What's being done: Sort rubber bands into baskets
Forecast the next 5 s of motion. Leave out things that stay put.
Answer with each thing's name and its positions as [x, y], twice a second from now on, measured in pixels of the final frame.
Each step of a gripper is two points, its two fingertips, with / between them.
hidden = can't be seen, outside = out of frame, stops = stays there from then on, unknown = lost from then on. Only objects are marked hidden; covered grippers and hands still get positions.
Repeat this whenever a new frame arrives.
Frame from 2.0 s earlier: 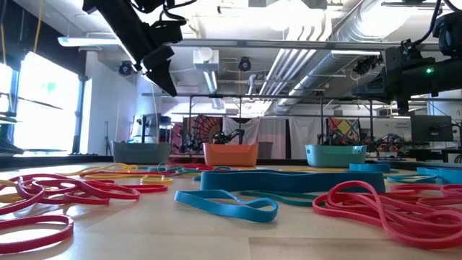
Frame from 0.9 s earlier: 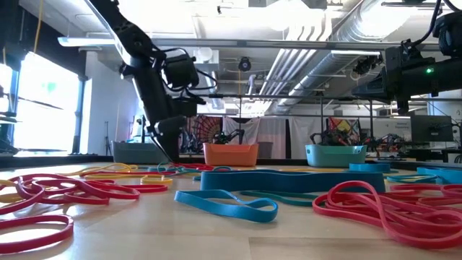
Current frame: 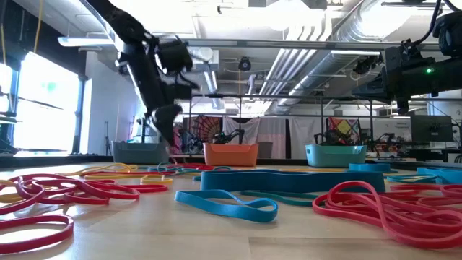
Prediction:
thin red rubber band: [175, 158] [150, 124] [142, 127] [137, 133] hidden hidden hidden hidden hidden hidden hidden
robot's left gripper: [172, 143]/[172, 143] [155, 100]/[155, 100] [142, 105]/[142, 105] [140, 113]/[140, 113] [144, 108]/[144, 108] [147, 120]/[147, 120] [144, 135]/[145, 136] [166, 114]/[169, 113] [178, 125]/[178, 123] [178, 158]/[180, 158] [176, 168]/[178, 168]

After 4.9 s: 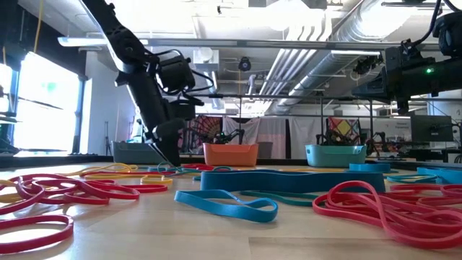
thin red rubber band: [188, 166] [182, 162] [169, 155] [153, 147] [143, 143] [145, 141] hidden hidden hidden hidden hidden
robot's left gripper: [176, 168]/[178, 169] [177, 165]/[177, 165] [180, 110]/[180, 110] [153, 106]/[153, 106] [147, 137]/[147, 137] [151, 122]/[151, 122] [148, 133]/[148, 133] [144, 135]/[147, 137] [176, 131]/[177, 131] [190, 154]/[192, 156] [190, 166]/[192, 169]

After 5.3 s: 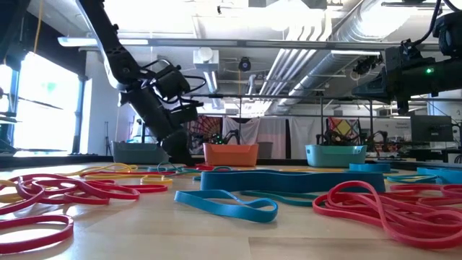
thin red rubber band: [196, 166] [174, 154] [152, 141] [141, 143] [141, 138] hidden hidden hidden hidden hidden hidden
robot's left gripper: [191, 167]/[191, 168] [182, 148]/[182, 148] [152, 116]/[152, 116] [137, 132]/[137, 132] [140, 124]/[140, 124] [148, 144]/[148, 144] [155, 139]/[159, 140] [171, 119]/[175, 119] [181, 108]/[182, 107] [183, 103]/[181, 101] [176, 112]/[173, 109]
robot's right gripper: [352, 93]/[352, 93] [352, 93]/[352, 93] [352, 93]/[352, 93] [352, 93]/[352, 93] [352, 93]/[352, 93] [352, 93]/[352, 93] [352, 93]/[352, 93] [352, 93]/[352, 93] [352, 93]/[352, 93] [352, 93]/[352, 93] [352, 84]/[352, 84]

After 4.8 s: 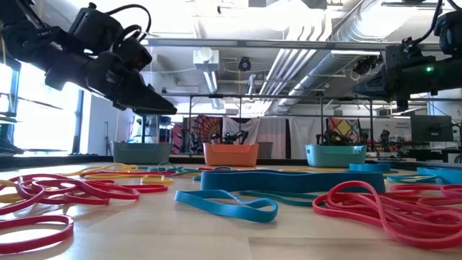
robot's right gripper: [351, 90]/[351, 90] [346, 84]/[346, 84] [349, 90]/[348, 91] [380, 121]/[372, 127] [416, 157]/[401, 158] [441, 193]/[429, 191] [392, 151]/[392, 151] [415, 162]/[410, 161] [429, 173]/[421, 172] [433, 189]/[421, 187] [422, 187]/[422, 187]

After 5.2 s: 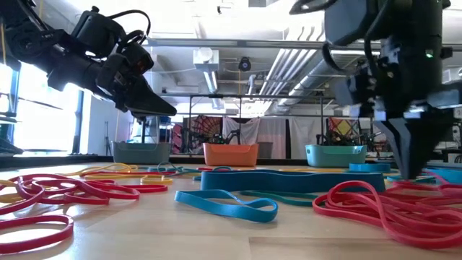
long red rubber band: [422, 184] [368, 164] [319, 145] [278, 129] [263, 123] [285, 133] [307, 144] [353, 151] [386, 161] [399, 176] [401, 184]
thin red rubber band: [410, 185] [360, 165] [313, 150] [268, 141] [250, 141] [270, 154] [290, 167] hidden hidden hidden hidden
wide blue rubber band: [292, 181] [282, 180] [275, 180] stops
robot's left gripper: [176, 113]/[176, 113] [177, 114]/[177, 113] [187, 94]/[187, 93] [197, 78]/[196, 73] [197, 81]/[196, 76] [194, 90]/[194, 86] [194, 91]/[194, 87] [191, 98]/[191, 94] [190, 101]/[189, 98] stops
robot's right gripper: [409, 178]/[409, 178] [327, 121]/[327, 121] [253, 80]/[253, 80] [239, 58]/[239, 58] [280, 20]/[280, 20] [298, 75]/[298, 75] [333, 99]/[333, 99] [384, 117]/[384, 117] [443, 139]/[443, 139] outside [457, 158]/[453, 153]

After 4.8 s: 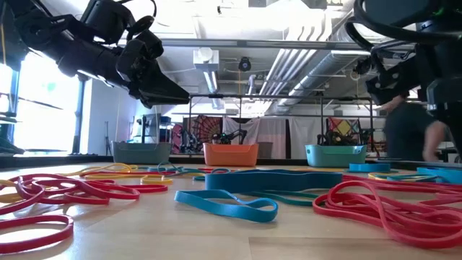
thin red rubber band: hidden hidden hidden [306, 169] [269, 139] [228, 105] [221, 100] [220, 100] [199, 102] [155, 123] [150, 135]
robot's left gripper: [190, 101]/[189, 97] [190, 101]/[189, 97] [189, 102]/[189, 99] [189, 104]/[188, 100] [200, 85]/[199, 82] [205, 77]/[202, 74] [218, 86]/[215, 88] [215, 92]/[214, 92] [201, 89]/[201, 89] [160, 107]/[160, 107] [151, 127]/[151, 127]
robot's right gripper: outside [335, 136]/[339, 135] [310, 171]/[312, 168] [308, 166]/[308, 166] [259, 124]/[259, 124] [220, 91]/[220, 91] [212, 82]/[212, 82] [212, 82]/[212, 82] [224, 92]/[230, 91] [229, 96]/[234, 94] [228, 97]/[234, 96]

